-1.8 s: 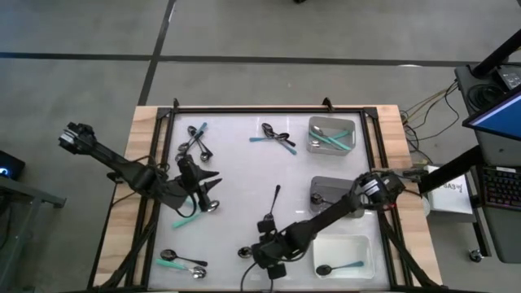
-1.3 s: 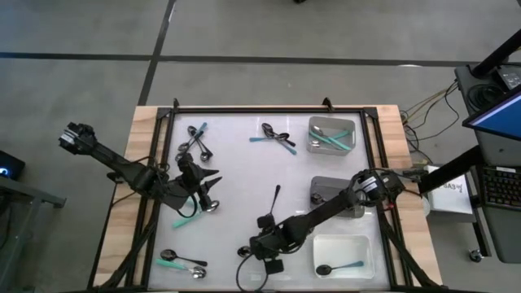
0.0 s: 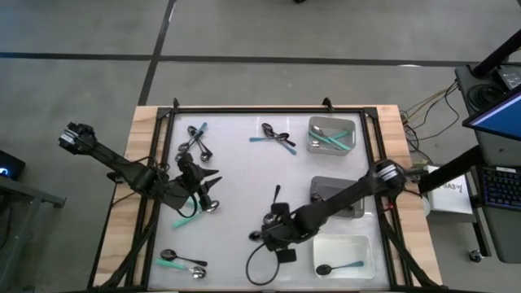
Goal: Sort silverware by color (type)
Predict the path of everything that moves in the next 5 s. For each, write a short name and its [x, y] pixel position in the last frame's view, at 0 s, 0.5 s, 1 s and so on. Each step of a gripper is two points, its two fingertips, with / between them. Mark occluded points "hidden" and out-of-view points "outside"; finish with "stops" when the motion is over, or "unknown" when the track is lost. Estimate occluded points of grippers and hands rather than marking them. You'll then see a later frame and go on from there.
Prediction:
black spoon: [271, 236] [299, 207] [320, 196] [329, 196] hidden hidden hidden hidden hidden hidden hidden
robot's left gripper: [219, 172]/[222, 176] [219, 172]/[222, 176] [219, 172]/[221, 176] [219, 172]/[221, 176] [209, 191]/[211, 196] [196, 203]/[198, 207] [194, 201]/[194, 206] [194, 201]/[193, 206] [200, 202]/[200, 207] [200, 200]/[200, 204] [200, 199]/[200, 202]
robot's right gripper: [274, 235]/[274, 235] [302, 206]/[302, 206] [332, 193]/[332, 193] [330, 196]/[333, 192] [308, 204]/[309, 198] [304, 208]/[305, 202] [303, 204]/[304, 198] [303, 203]/[303, 197] [302, 203]/[303, 197] stops

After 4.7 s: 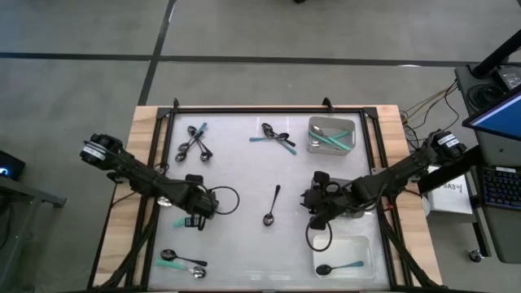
green-handled spoon: [182, 203] hidden hidden [250, 169] [265, 167] [276, 167] [277, 167] [277, 167] [277, 166] [293, 159] [321, 136]
robot's left gripper: [200, 200]/[200, 203] [199, 198]/[200, 200] [207, 188]/[207, 191] [247, 169]/[248, 172] [273, 151]/[275, 153] [284, 156]/[286, 158] [284, 154]/[286, 157] [284, 154]/[286, 157] [284, 155]/[286, 157] [280, 151]/[283, 154] [278, 151]/[281, 155]
robot's right gripper: [300, 204]/[300, 198] [298, 204]/[298, 198] [296, 198]/[297, 192] [295, 194]/[297, 188] [289, 186]/[291, 180] [292, 172]/[295, 167] [282, 168]/[286, 163] [280, 163]/[284, 157] [278, 157]/[281, 154] [284, 151]/[284, 151] [320, 123]/[321, 122]

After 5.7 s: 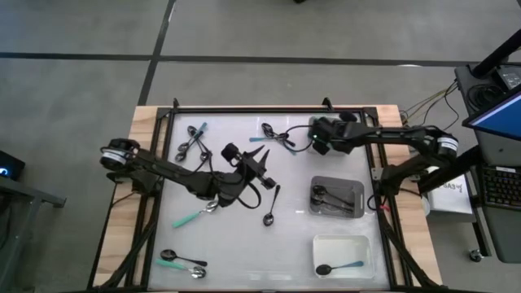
green-handled spoon: [196, 214] [196, 214] [196, 214] [196, 214] [195, 219] [195, 220] [195, 220] [208, 213] [230, 191] [251, 168] [259, 158]
robot's left gripper: [265, 145]/[268, 148] [248, 150]/[251, 152] [214, 200]/[216, 204] [194, 210]/[196, 213] [195, 215]/[196, 218] [197, 216]/[198, 220] [199, 217]/[200, 219] [210, 213]/[210, 214] [239, 173]/[240, 174] [260, 153]/[261, 154] [262, 150]/[262, 150]
robot's right gripper: [329, 126]/[330, 125] [328, 126]/[333, 121] [318, 132]/[323, 128] [314, 138]/[319, 134] [314, 138]/[319, 134] [314, 138]/[319, 134] [314, 139]/[318, 135] [314, 139]/[318, 135] [301, 144]/[304, 140] [278, 152]/[280, 146] [266, 153]/[268, 148]

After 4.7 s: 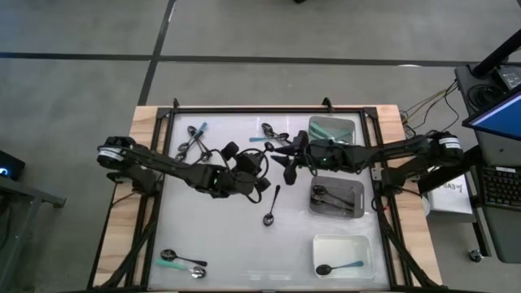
green-handled spoon: [260, 160] [260, 157] [264, 157] [266, 156] [290, 144] hidden hidden hidden [331, 136] stops
robot's left gripper: [262, 152]/[263, 153] [262, 149]/[263, 150] [269, 151]/[269, 151] [273, 152]/[274, 153] [273, 151]/[275, 153] [272, 151]/[274, 153] [270, 158]/[272, 161] [240, 187]/[241, 189] [201, 246]/[201, 249] [189, 261]/[189, 264] [191, 263]/[191, 266]
robot's right gripper: [271, 155]/[273, 149] [266, 152]/[268, 146] [265, 150]/[267, 145] [266, 148]/[266, 147] [282, 132]/[282, 132] [322, 121]/[322, 121] [325, 124]/[325, 124] [322, 125]/[324, 123] stops

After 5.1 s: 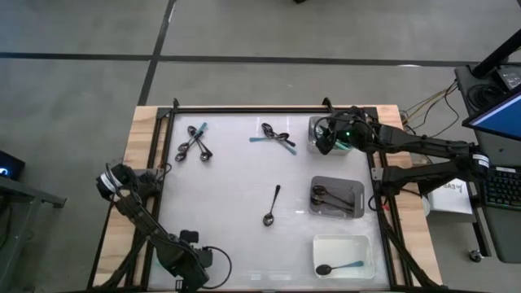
robot's left gripper: [191, 263]/[190, 266] [187, 262]/[186, 265] [184, 259]/[184, 262] [186, 255]/[186, 258] [184, 254]/[185, 256] [187, 247]/[187, 247] [213, 217]/[213, 217] [248, 168]/[248, 168] [272, 158]/[272, 158] stops
robot's right gripper: [320, 125]/[326, 119] [320, 125]/[326, 119] [320, 125]/[326, 120] [320, 125]/[326, 120] [321, 126]/[326, 121] [321, 126]/[327, 121] [320, 128]/[325, 123] [301, 146]/[305, 141] [283, 165]/[284, 157] [273, 163]/[274, 155] [268, 161]/[269, 155]

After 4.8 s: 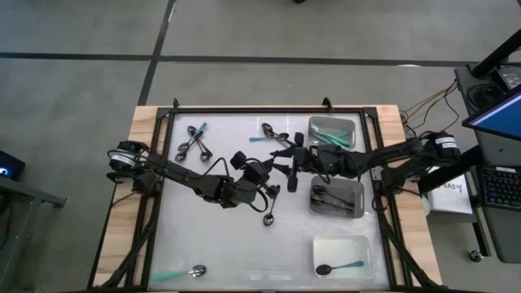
black spoon: [265, 166] [265, 166] [286, 154] hidden hidden hidden hidden [337, 201] stops
robot's left gripper: [273, 159]/[273, 159] [273, 159]/[273, 159] [272, 158]/[275, 161] [269, 156]/[272, 159] [263, 155]/[267, 158] [257, 161]/[261, 165] [254, 168]/[257, 172] [246, 178]/[249, 182] [243, 180]/[246, 184] stops
robot's right gripper: [268, 162]/[270, 154] [270, 156]/[270, 155] [281, 144]/[281, 144] [314, 159]/[314, 159] [326, 186]/[326, 186] [328, 194]/[329, 192] [316, 199]/[316, 194] [286, 206]/[283, 202] [277, 207]/[274, 203] [275, 207]/[272, 203] [273, 207]/[270, 204]

